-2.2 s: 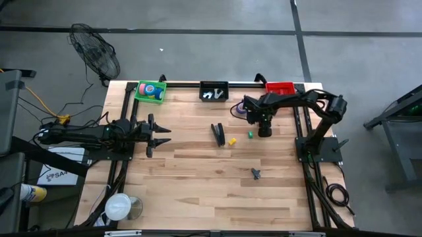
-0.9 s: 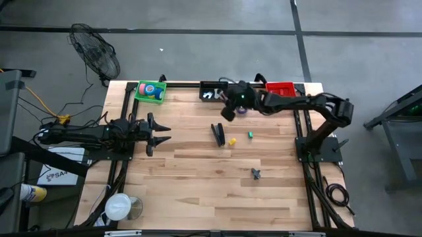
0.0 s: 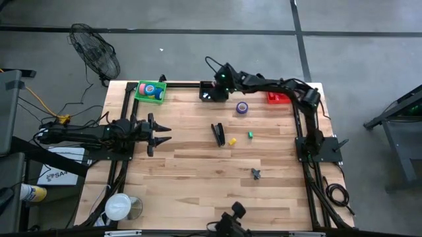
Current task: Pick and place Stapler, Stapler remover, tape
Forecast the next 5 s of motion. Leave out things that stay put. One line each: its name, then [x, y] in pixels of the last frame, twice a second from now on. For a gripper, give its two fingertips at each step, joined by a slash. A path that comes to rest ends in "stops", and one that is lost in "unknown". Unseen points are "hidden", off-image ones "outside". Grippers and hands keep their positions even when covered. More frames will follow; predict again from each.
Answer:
purple tape roll: [242, 107] [242, 107] [242, 107] [242, 107] hidden hidden hidden hidden hidden hidden [199, 131]
robot's right gripper: [214, 88]/[216, 86] [215, 90]/[219, 87] [219, 93]/[225, 88] [236, 105]/[242, 100] [237, 111]/[242, 106] [235, 111]/[241, 105] [234, 115]/[239, 110] [237, 114]/[239, 112] [234, 118]/[235, 117] [216, 122]/[217, 120] [198, 143]/[197, 142]

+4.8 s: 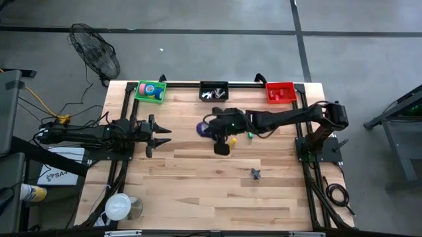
purple tape roll: [203, 129] [194, 135] [185, 140] [181, 142] [181, 142] [181, 142] [181, 142] [180, 140] [176, 120] [162, 99] [155, 92]
robot's left gripper: [171, 132]/[171, 139] [170, 136]/[169, 144] [169, 137]/[167, 145] [170, 133]/[169, 141] [176, 133]/[175, 141] [182, 134]/[180, 142] [186, 136]/[185, 138] [186, 136]/[186, 138] [178, 115]/[179, 116] [158, 95]/[159, 96] [146, 91]/[147, 91]
robot's right gripper: [202, 136]/[201, 134] [192, 155]/[191, 154] [182, 148]/[182, 146] [180, 149]/[180, 148] [180, 149]/[180, 147] [180, 149]/[180, 147] [181, 149]/[180, 148] [182, 152]/[181, 145] [202, 133]/[204, 127] [209, 128]/[212, 123] [209, 124]/[212, 119]

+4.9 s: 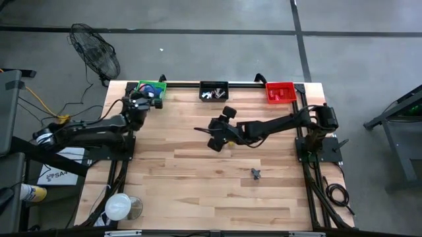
robot's left gripper: [147, 90]/[148, 90] [143, 90]/[145, 90] [142, 91]/[147, 91] [142, 90]/[150, 90] [139, 91]/[148, 91] [153, 90]/[160, 92] [167, 100]/[170, 106] [168, 108]/[169, 116] stops
robot's right gripper: [209, 125]/[212, 120] [208, 123]/[210, 117] [208, 123]/[210, 118] [210, 124]/[212, 119] [210, 124]/[212, 119] [216, 123]/[219, 119] [216, 124]/[221, 120] [216, 127]/[224, 121] [213, 127]/[222, 122] [212, 132]/[221, 127] [212, 135]/[222, 130]

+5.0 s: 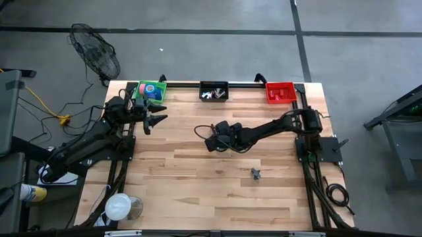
robot's right gripper: [212, 135]/[222, 130] [213, 138]/[222, 133] [213, 139]/[221, 134] [213, 140]/[218, 136] [233, 129]/[239, 125] [270, 113]/[276, 110] [284, 103]/[289, 98] [283, 91]/[285, 84] stops

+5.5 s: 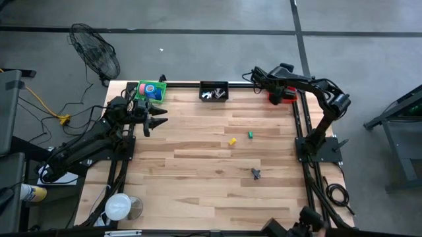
robot's right gripper: [286, 87]/[289, 78] [272, 102]/[279, 96] [257, 113]/[265, 109] [246, 127]/[254, 124] [246, 132]/[254, 129] [247, 135]/[253, 133] [249, 136]/[251, 135] [258, 125]/[260, 124] [270, 105]/[272, 105] [272, 95]/[274, 95] [273, 96]/[275, 96]

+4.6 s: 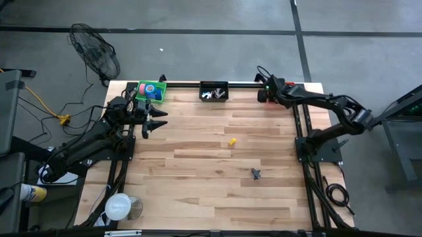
red plastic basket: [282, 92] [282, 92] [282, 92] [282, 92] [279, 93] [274, 94] stops
robot's right gripper: [272, 95]/[275, 95] [273, 96]/[276, 96] [272, 96]/[277, 95] [271, 95]/[279, 95] [270, 93]/[279, 93] [259, 97]/[267, 95] [246, 112]/[249, 105] [235, 138]/[233, 129] [232, 144]/[229, 136] [232, 145]/[230, 138] [232, 146]/[230, 140]

